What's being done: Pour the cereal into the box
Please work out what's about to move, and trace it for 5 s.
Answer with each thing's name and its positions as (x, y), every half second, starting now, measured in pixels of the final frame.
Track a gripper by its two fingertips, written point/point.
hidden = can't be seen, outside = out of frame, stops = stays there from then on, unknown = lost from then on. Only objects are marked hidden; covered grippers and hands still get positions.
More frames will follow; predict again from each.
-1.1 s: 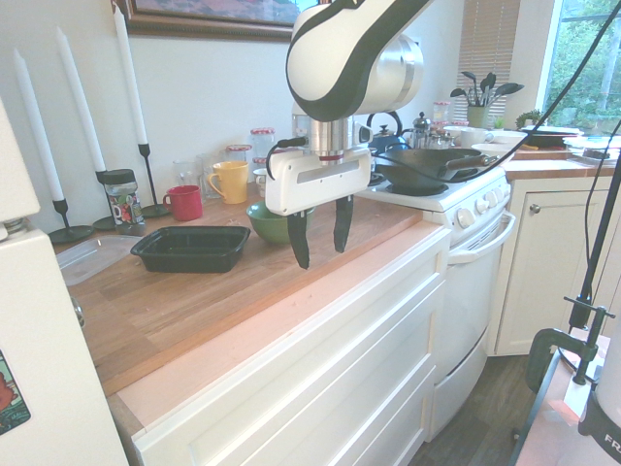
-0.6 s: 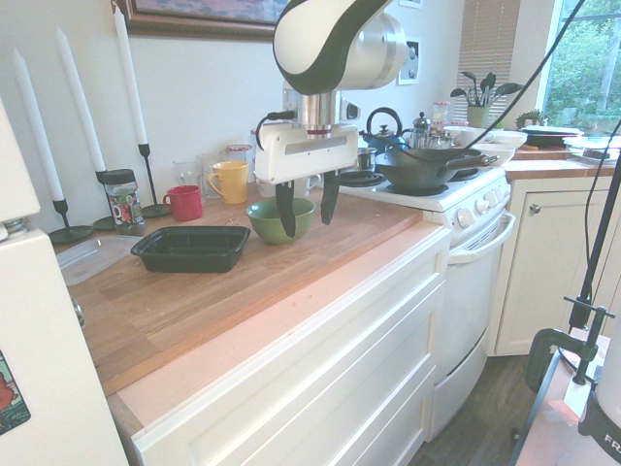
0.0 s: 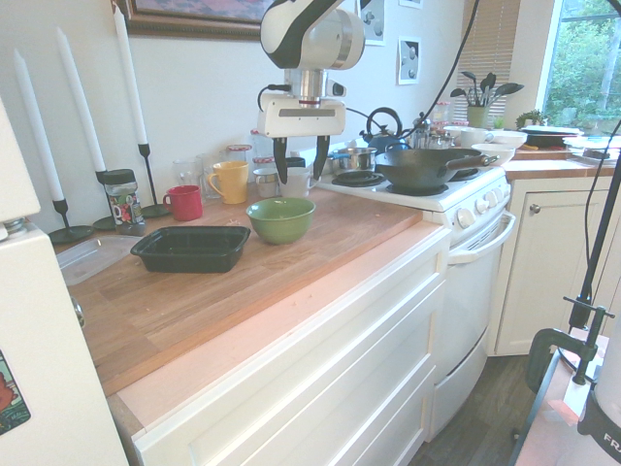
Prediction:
green bowl: (281, 220) (281, 220) (281, 220) (282, 220) (284, 219) (285, 212) (285, 201) (274, 192) (247, 186) (220, 180) (209, 181)
brown cereal flakes: hidden hidden hidden hidden hidden hidden hidden hidden hidden (218, 194) (203, 207)
robot gripper: (284, 183)/(316, 180) (290, 198)/(322, 197) (293, 218)/(324, 219) (295, 218)/(320, 221) (300, 217)/(315, 218) (303, 207)/(314, 208) (306, 194)/(316, 196) (296, 182)/(305, 184) (267, 172)/(276, 172) (238, 163)/(246, 161) (222, 156)/(230, 156)

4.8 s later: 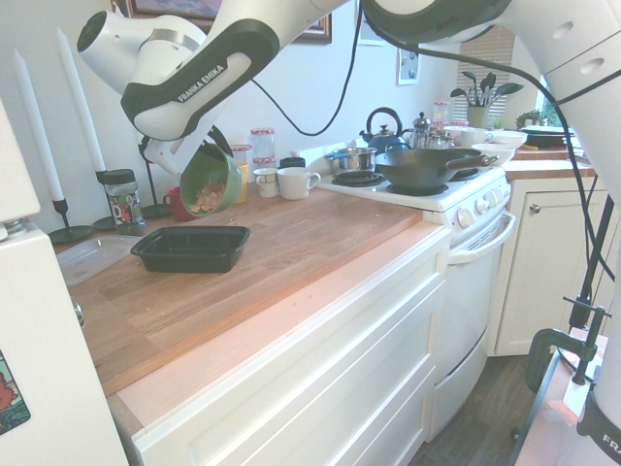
green bowl: (211, 181) (207, 181) (214, 187) (219, 174) (223, 161) (230, 162) (252, 172) (270, 183) (280, 196) (283, 206) (283, 206)
brown cereal flakes: (208, 198) (197, 219) (199, 245) stops
robot gripper: (226, 157)/(234, 157) (216, 153)/(224, 153) (217, 156)/(225, 154) (227, 148)/(236, 147) (238, 140)/(248, 139) (250, 148)/(260, 149) (272, 167)/(280, 171) (290, 183)/(297, 189) (299, 196)/(306, 201) (302, 205)/(310, 210) (302, 198)/(314, 201)

